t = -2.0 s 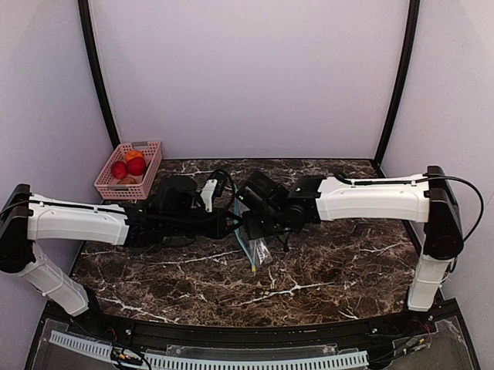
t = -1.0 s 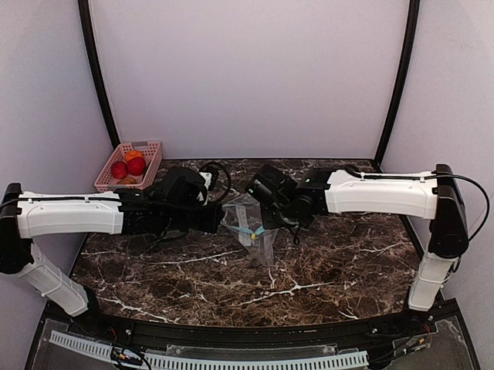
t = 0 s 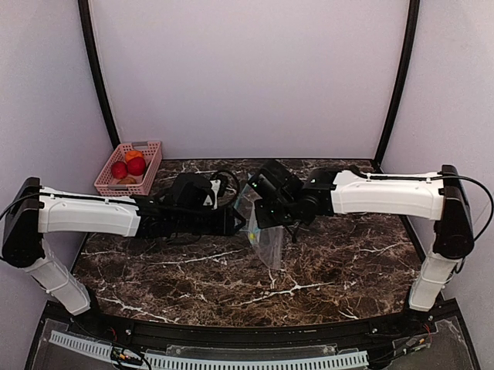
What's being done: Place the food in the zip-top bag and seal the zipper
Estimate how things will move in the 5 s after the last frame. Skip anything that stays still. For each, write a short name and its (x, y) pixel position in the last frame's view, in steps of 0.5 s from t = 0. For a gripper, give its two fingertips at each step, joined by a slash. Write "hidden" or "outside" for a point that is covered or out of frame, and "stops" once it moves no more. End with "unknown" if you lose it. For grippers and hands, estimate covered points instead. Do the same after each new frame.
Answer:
clear zip-top bag: (261, 225) (260, 225) (253, 226) (246, 224) (246, 224) (243, 225) (246, 225) (257, 224) (271, 219) (270, 215) (269, 214)
left gripper: (245, 220)/(245, 223) (242, 218)/(242, 220) (240, 218)/(240, 220) (239, 217)/(239, 220) (238, 217)/(238, 220) (237, 217)/(237, 220) (224, 218)/(224, 221) (240, 218)/(240, 221) (218, 196)/(218, 199) (161, 166)/(161, 170) (139, 170)/(129, 173)
right gripper: (258, 224)/(261, 227) (256, 227)/(259, 229) (248, 208)/(252, 217) (245, 206)/(248, 213) (234, 217)/(238, 227) (235, 219)/(237, 223) (250, 222)/(252, 225) (262, 220)/(264, 223) (260, 213)/(263, 216) (257, 210)/(260, 212) (257, 210)/(260, 212)

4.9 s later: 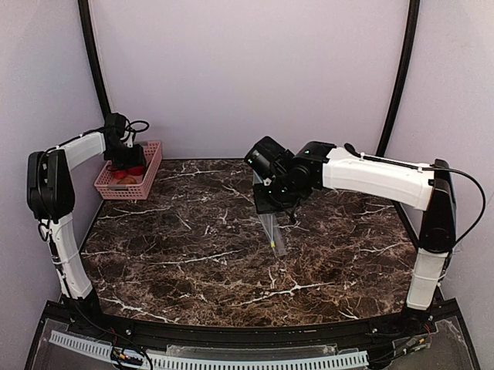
clear zip-top bag: (269, 214) (269, 214) (271, 216) (272, 217) (272, 217) (272, 217) (272, 217) (272, 217) (271, 215) (265, 210) (262, 206)
green cucumber: hidden hidden (151, 177) (160, 180) (161, 180) (159, 180) (158, 180) (149, 172) (157, 165) (196, 174) (230, 199)
pink plastic basket: (130, 170) (130, 170) (133, 180) (141, 185) stops
left gripper: (139, 170)/(130, 172) (139, 176)/(127, 180) (153, 180)/(142, 186) (164, 183)/(153, 188) (164, 180)/(154, 185) (164, 184)/(153, 188) (161, 184)/(153, 187) (155, 174)/(148, 179) (162, 168)/(156, 173) (200, 178)/(194, 184) (233, 204)/(229, 209)

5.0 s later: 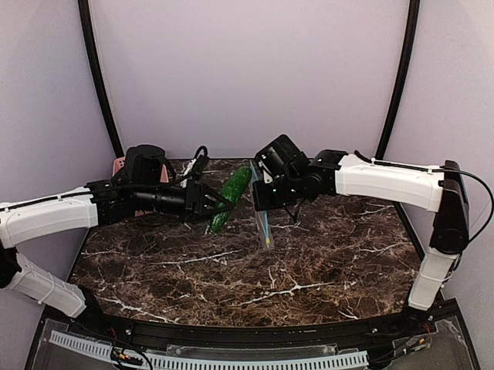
clear zip-top bag: (262, 206) (262, 206) (264, 205) (260, 211) (254, 218) (255, 222) (250, 226) stops
green cucumber: (230, 199) (235, 208) (236, 210) (233, 212) (233, 210) (235, 210) (237, 210) (232, 214) (241, 208) (244, 210) (247, 215)
left gripper: (233, 203)/(228, 209) (239, 212)/(234, 217) (241, 213)/(235, 218) (238, 216)/(232, 221) (238, 212)/(234, 217) (240, 211)/(235, 217) (239, 208)/(235, 215) (236, 213)/(231, 219) (240, 205)/(236, 213) (241, 206)/(236, 217) (234, 210)/(232, 217)
right gripper: (255, 206)/(259, 208) (255, 206)/(259, 208) (254, 205)/(257, 207) (247, 210)/(250, 212) (242, 216)/(245, 218) stops

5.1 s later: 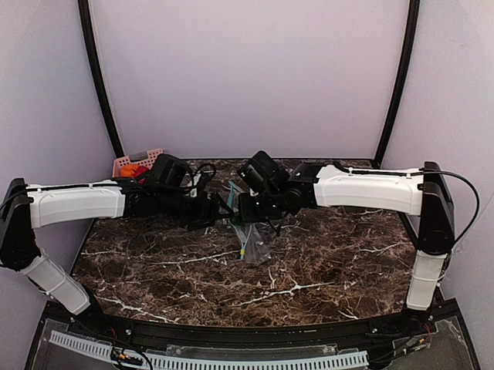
clear zip-top bag: (249, 225) (249, 226) (249, 226) (243, 219) (246, 213) (266, 203) (244, 225) (254, 225) (254, 218) (256, 217) (256, 222)
green cucumber: (248, 217) (248, 218) (248, 220) (247, 220) (248, 223) (268, 211) (245, 236) (254, 240) (253, 234) stops
left gripper: (232, 211)/(231, 217) (229, 217)/(227, 220) (233, 221)/(231, 223) (238, 210)/(237, 213) (243, 204)/(242, 207) (248, 194)/(248, 197) (247, 208)/(245, 212) (249, 214)/(239, 225) (257, 222)/(246, 231) (257, 223)/(252, 228) (255, 224)/(254, 228)
right gripper: (241, 218)/(244, 220) (241, 219)/(244, 221) (241, 219)/(244, 222) (246, 215)/(249, 217) (255, 208)/(258, 210) (265, 189)/(267, 193) (257, 218)/(260, 221) (258, 218)/(261, 220) (255, 209)/(258, 212) (257, 208)/(259, 211) (256, 214)/(259, 219)

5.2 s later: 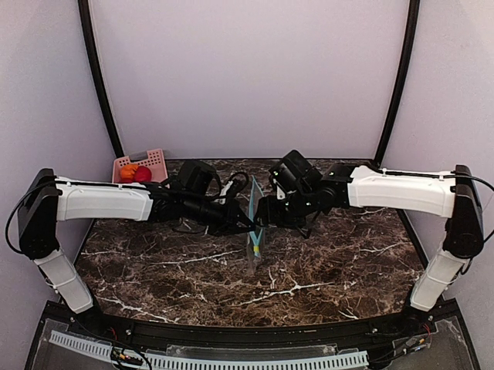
clear zip-top bag: (255, 226) (255, 224) (248, 225) (242, 224) (245, 230) (247, 234) (247, 234) (255, 220) (263, 207) (264, 204) (260, 208)
green cucumber: (255, 237) (254, 234) (250, 234) (245, 232) (247, 242) (248, 247) (248, 247) (255, 234) (263, 222) (262, 219) (258, 218)
left gripper: (255, 226)/(254, 229) (257, 225)/(255, 228) (257, 223)/(255, 226) (254, 220)/(253, 224) (247, 226)/(246, 229) (245, 229)/(243, 232) (245, 229)/(243, 232) (253, 208)/(252, 212) (262, 202)/(260, 206) (264, 216)/(259, 223) (261, 216)/(256, 224)
right gripper: (255, 218)/(259, 224) (254, 225)/(259, 235) (252, 229)/(257, 243) (249, 230)/(253, 245) (253, 220)/(257, 229) (257, 219)/(260, 225) (249, 212)/(251, 218) (256, 202)/(259, 207) (264, 194)/(266, 198) (262, 187)/(264, 191) (259, 184)/(262, 188)

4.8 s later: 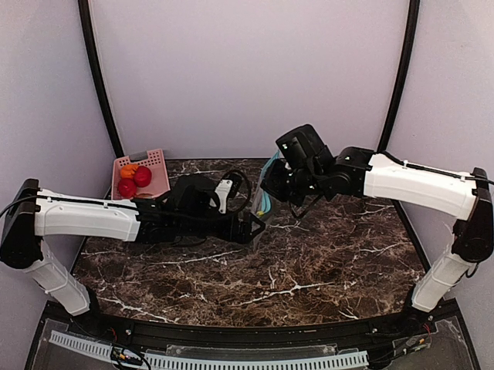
clear zip-top bag: (264, 202) (257, 213) (259, 215) (262, 211) (267, 220) (260, 228) (257, 231) (255, 231) (255, 232) (259, 230) (263, 227)
green cucumber: (262, 218) (254, 218) (258, 225) (261, 225) (268, 235) (262, 242) (261, 245) (262, 244) (265, 242) (267, 241) (270, 239)
left gripper: (265, 224)/(259, 233) (257, 210)/(254, 217) (254, 218)/(250, 225) (250, 229)/(245, 236) (244, 216)/(240, 222) (250, 217)/(247, 223) (246, 218)/(245, 221) (234, 222)/(233, 225) (226, 228)/(225, 231) (207, 207)/(205, 211) (185, 183)/(183, 188)
right gripper: (261, 183)/(263, 187) (258, 185)/(260, 189) (260, 189)/(262, 193) (261, 195)/(263, 199) (260, 211)/(263, 214) (254, 217)/(257, 221) (251, 219)/(254, 223) (256, 219)/(260, 222) (265, 217)/(268, 219) (261, 217)/(265, 219) (258, 216)/(261, 218)

